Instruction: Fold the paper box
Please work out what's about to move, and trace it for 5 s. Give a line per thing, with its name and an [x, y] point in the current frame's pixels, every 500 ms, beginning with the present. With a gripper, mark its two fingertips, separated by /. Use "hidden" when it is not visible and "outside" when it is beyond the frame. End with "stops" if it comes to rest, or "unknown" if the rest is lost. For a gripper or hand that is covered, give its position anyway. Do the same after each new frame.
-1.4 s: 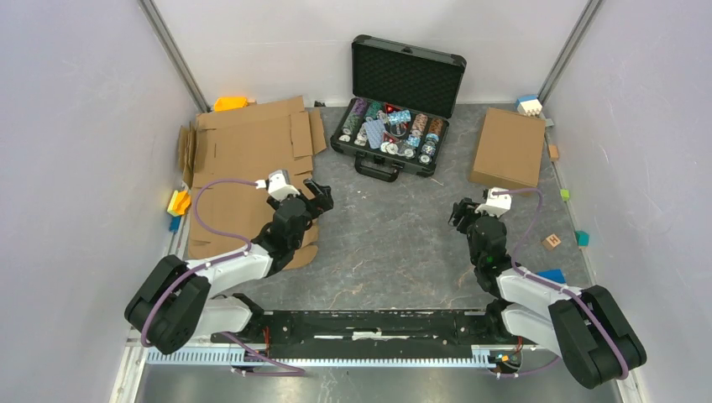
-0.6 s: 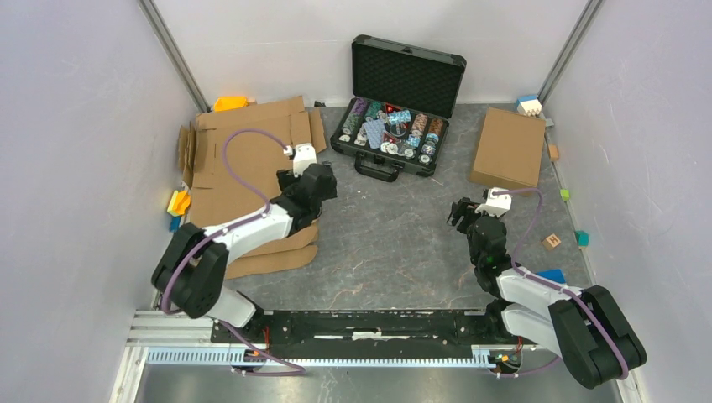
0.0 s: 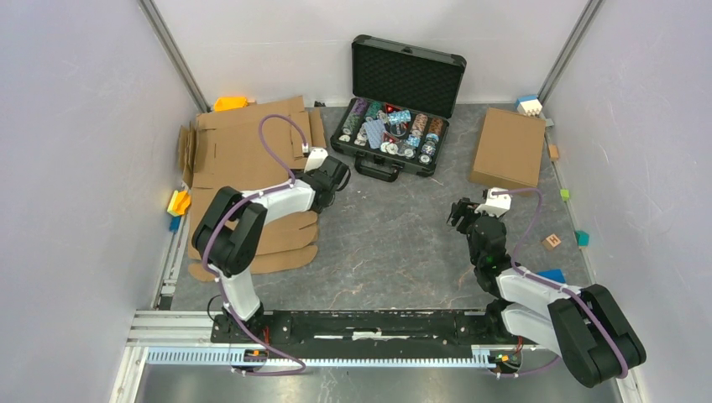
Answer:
brown cardboard box blank: [254, 186] [252, 186] [250, 187] [249, 187] [248, 187] [248, 188] [255, 187] [301, 189] [332, 222] [334, 237] [334, 237]
robot's left gripper: [292, 197]/[315, 196] [290, 198]/[307, 197] [283, 197]/[303, 195] [287, 196]/[299, 194] [285, 196]/[291, 194] [288, 197]/[288, 197] [285, 185]/[285, 185] [319, 165]/[319, 165] [356, 259]/[358, 260] [336, 259]/[362, 266] [295, 245]/[324, 241]
robot's right gripper: [456, 202]/[478, 207] [455, 203]/[478, 207] [455, 202]/[478, 207] [455, 202]/[478, 206] [455, 203]/[478, 207] [454, 202]/[477, 206] [454, 202]/[477, 206] [454, 202]/[478, 206] [468, 198]/[498, 208] [448, 199]/[479, 198] [409, 193]/[433, 185]

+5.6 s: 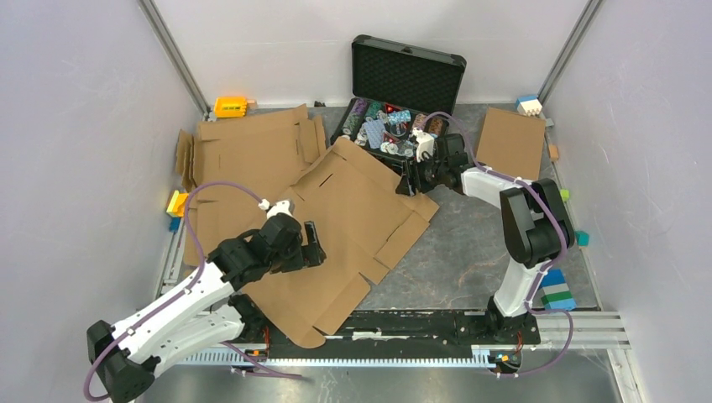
brown cardboard box blank: [334, 237] [330, 242] [330, 242] [359, 220] [380, 220] [380, 219] [385, 217] [388, 219] [384, 228] stops
robot's left gripper: [295, 261]/[323, 255] [302, 270]/[330, 265] [305, 272]/[332, 266] [306, 256]/[333, 250] [288, 246]/[314, 234] [287, 249]/[309, 236] [306, 231]/[306, 231] [311, 219]/[311, 219] [303, 244]/[324, 236] [309, 239]/[309, 239] [305, 226]/[305, 226]
robot's right gripper: [398, 190]/[410, 185] [398, 192]/[404, 188] [393, 191]/[393, 191] [442, 185]/[442, 185] [466, 216]/[466, 216] [466, 217]/[466, 217] [465, 219]/[465, 219] [452, 235]/[455, 234] [447, 240]/[457, 239] [446, 244]/[461, 242] [441, 242]/[470, 239]

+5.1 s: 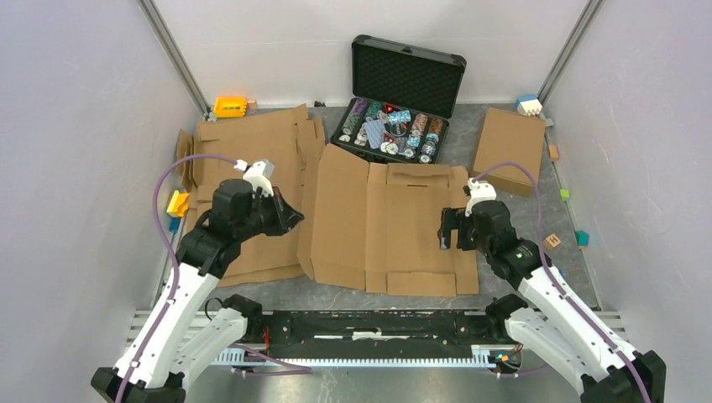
brown cardboard box blank: [387, 224] [387, 227] [391, 236] [389, 240] [384, 242] [381, 242] [385, 241] [387, 234] [385, 215] [383, 200] [380, 198]
robot's left gripper: [303, 216]/[303, 216] [306, 221]/[306, 221] [308, 223]/[308, 223] [309, 224]/[309, 224] [304, 234]/[321, 232] [289, 242]/[313, 238] [300, 244]/[300, 244] [304, 240]/[304, 240] [306, 226]/[306, 226] [316, 214]/[316, 214] [310, 204]/[310, 204]
robot's right gripper: [440, 233]/[470, 229] [445, 231]/[476, 230] [452, 234]/[481, 237] [461, 241]/[478, 244] [463, 238]/[465, 238] [454, 242]/[465, 243] [449, 247]/[463, 248] [456, 240]/[468, 241] [465, 220]/[467, 220] [452, 203]/[452, 203] [448, 202]/[452, 201]

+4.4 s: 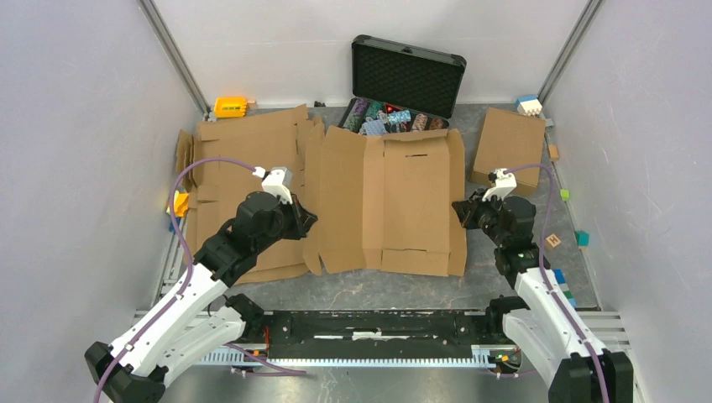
brown cardboard box blank: [384, 200] [381, 198] [378, 196] [374, 193] [368, 189] [364, 185] [360, 182] [356, 185] [358, 188] [358, 191] [354, 194]
robot's left gripper: [316, 216]/[316, 216] [311, 204]/[311, 204] [305, 204]/[305, 204] [300, 205]/[300, 205] [299, 202]/[299, 202] [297, 199]/[297, 199] [297, 198]/[297, 198] stops
robot's right gripper: [453, 202]/[454, 202] [448, 201]/[452, 200] [436, 212]/[450, 211] [422, 213]/[443, 209] [406, 240]/[421, 235] [409, 234]/[430, 228] [407, 226]/[427, 220] [407, 233]/[413, 231] [400, 256]/[408, 252] [402, 268]/[407, 266] [403, 263]/[411, 258]

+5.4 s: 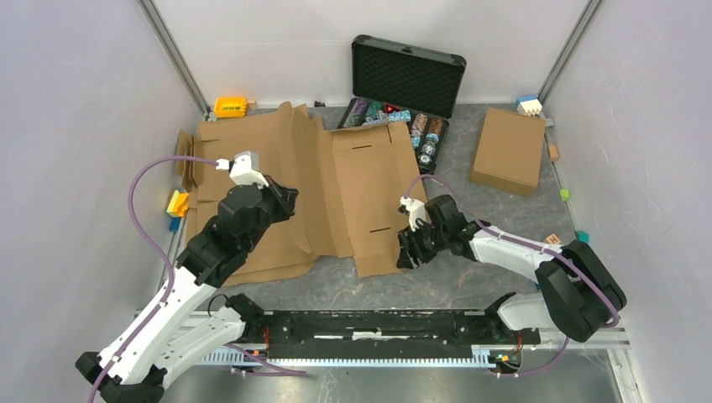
brown cardboard box blank: [352, 194] [346, 194] [343, 194] [358, 189] [376, 188] [394, 190] [405, 188] [412, 187] stops
robot's left gripper: [296, 190]/[296, 190] [300, 193]/[300, 193] [301, 192]/[301, 192] [323, 210]/[323, 210] [337, 235]/[337, 235] [344, 249]/[344, 249] stops
robot's right gripper: [398, 265]/[408, 256] [390, 262]/[401, 254] [384, 262]/[396, 252] [388, 253]/[402, 245] [393, 247]/[407, 242] [400, 246]/[415, 243] [411, 244]/[430, 240] [413, 247]/[438, 240] [417, 249]/[442, 240] [417, 245]/[442, 232] [416, 238]/[420, 234]

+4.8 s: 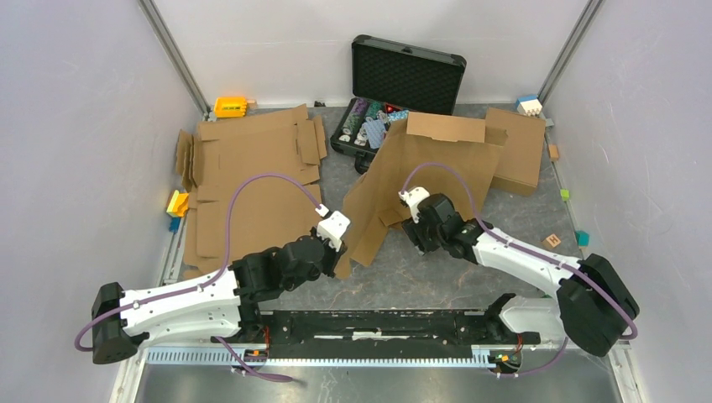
robot's left gripper: [346, 246]/[346, 246] [347, 248]/[347, 248] [347, 249]/[347, 249] [347, 250]/[347, 250] [345, 250]/[345, 250] [345, 249]/[345, 249] [347, 249]/[347, 249] [351, 251]/[351, 251] [346, 254]/[346, 254] [351, 255]/[351, 255] [337, 254]/[352, 262]
robot's right gripper: [415, 242]/[429, 232] [411, 231]/[411, 231] [400, 237]/[415, 221] [410, 231]/[410, 231] [405, 234]/[405, 234] [403, 239]/[403, 239] [399, 240]/[399, 240] [394, 230]/[394, 230] [405, 220]/[405, 220] [394, 223]/[394, 223] [396, 221]/[396, 221]

